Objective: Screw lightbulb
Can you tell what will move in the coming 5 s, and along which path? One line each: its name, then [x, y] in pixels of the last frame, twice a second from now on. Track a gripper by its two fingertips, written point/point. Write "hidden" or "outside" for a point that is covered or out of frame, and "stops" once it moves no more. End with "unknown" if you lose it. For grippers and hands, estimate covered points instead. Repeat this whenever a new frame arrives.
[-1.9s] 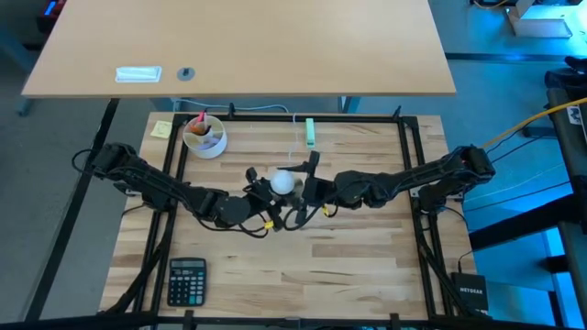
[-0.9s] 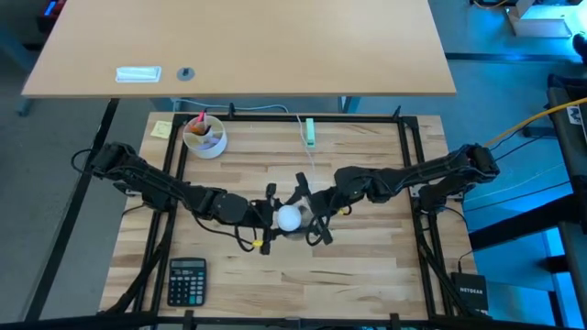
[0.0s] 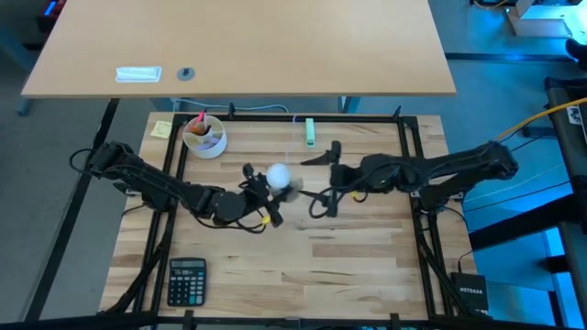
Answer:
white light bulb: [279, 176] [279, 178] [281, 185] [283, 201] [287, 214] [283, 204] [286, 204] [287, 201] [288, 199] [280, 187] [272, 175]
round metal lamp base with socket: [287, 188] [288, 188] [289, 193] [291, 205] [293, 220] [291, 212] [292, 211] [293, 210] [293, 208] [288, 196] [283, 184]
robot's left gripper: [287, 178]/[293, 189] [286, 178]/[292, 188] [289, 182]/[294, 193] [294, 198]/[296, 210] [297, 214]/[297, 227] [296, 205]/[297, 217] [297, 205]/[297, 218] [296, 202]/[298, 214] [296, 200]/[298, 212] [283, 175]/[290, 186] [281, 174]/[288, 183]
robot's right gripper: [299, 191]/[301, 165] [278, 188]/[286, 162] [271, 194]/[277, 169] [276, 211]/[275, 198] [282, 227]/[277, 215] [277, 213]/[274, 201] [277, 214]/[274, 194] [288, 210]/[285, 181] [297, 201]/[296, 172] [299, 196]/[300, 167] [267, 188]/[274, 161]

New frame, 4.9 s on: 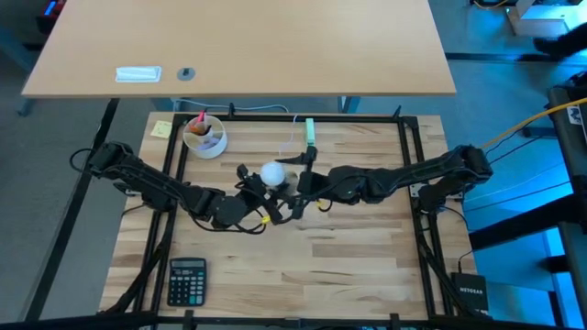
white light bulb: [272, 174] [272, 181] [276, 203] [281, 218] [282, 200] [277, 178] [277, 175] [280, 197] [285, 220] [287, 212] [285, 193]
round metal lamp base with socket: [283, 184] [283, 188] [287, 206] [290, 222] [290, 206] [287, 189] [287, 186] [289, 203] [291, 224] [292, 217] [290, 201]
robot's left gripper: [281, 174]/[288, 183] [281, 175]/[288, 184] [291, 199]/[294, 211] [297, 215]/[297, 228] [294, 199]/[296, 212] [286, 177]/[293, 187] [286, 179]/[293, 188] [292, 195]/[295, 207] [297, 216]/[296, 229] [297, 212]/[297, 224] [295, 195]/[298, 207]
robot's right gripper: [268, 188]/[275, 160] [268, 184]/[272, 169] [278, 213]/[276, 201] [284, 231]/[277, 217] [309, 207]/[305, 177] [282, 188]/[286, 162] [272, 185]/[277, 165] [277, 211]/[275, 199] [284, 230]/[278, 216] [293, 219]/[287, 191] [315, 202]/[313, 175]

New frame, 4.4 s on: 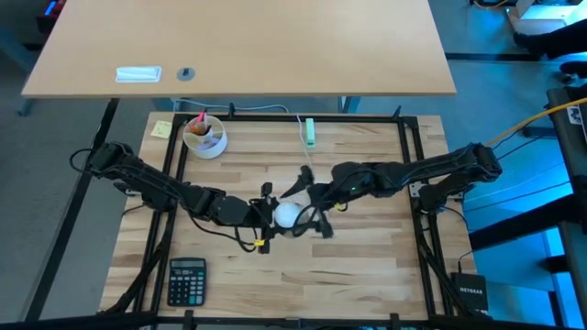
white light bulb: [288, 215] [285, 197] [283, 179] [280, 178] [278, 177] [275, 184] [281, 212] [296, 204] [313, 187] [327, 174] [327, 176]
round metal lamp base with socket: [293, 220] [291, 204] [289, 188] [288, 187] [286, 187] [285, 188] [289, 209] [291, 207] [292, 198] [292, 191] [292, 191]
robot's left gripper: [297, 214]/[296, 226] [295, 200]/[297, 212] [291, 183]/[296, 193] [284, 177]/[291, 186] [284, 176]/[291, 187] [283, 177]/[290, 187] [292, 204]/[294, 217] [289, 195]/[292, 207] [290, 188]/[292, 198] [297, 187]/[299, 196] [297, 185]/[298, 199]
robot's right gripper: [288, 228]/[279, 199] [316, 201]/[313, 174] [298, 196]/[299, 169] [278, 191]/[282, 164] [272, 184]/[277, 164] [270, 185]/[272, 174] [280, 229]/[274, 218] [308, 200]/[306, 189] [314, 187]/[315, 178] [324, 181]/[325, 173] [326, 185]/[328, 177]

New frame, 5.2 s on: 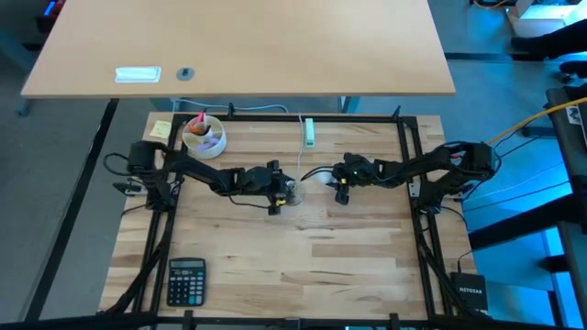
white light bulb: [327, 177] [327, 180] [325, 182] [324, 186] [326, 195] [334, 207] [342, 212] [347, 214] [342, 212] [337, 210] [329, 202]
robot's left gripper: [296, 183]/[296, 197] [289, 172]/[290, 188] [274, 165]/[276, 181] [246, 170]/[246, 173] [241, 180]/[241, 181] [232, 184]/[232, 184] [225, 183]/[225, 184] [228, 186]/[228, 186] stops
robot's right gripper: [326, 184]/[328, 177] [325, 187]/[329, 174] [334, 185]/[337, 170] [354, 165]/[355, 165] [359, 175]/[360, 172] [361, 181]/[361, 177] [365, 179]/[365, 176] [361, 179]/[361, 175] stops

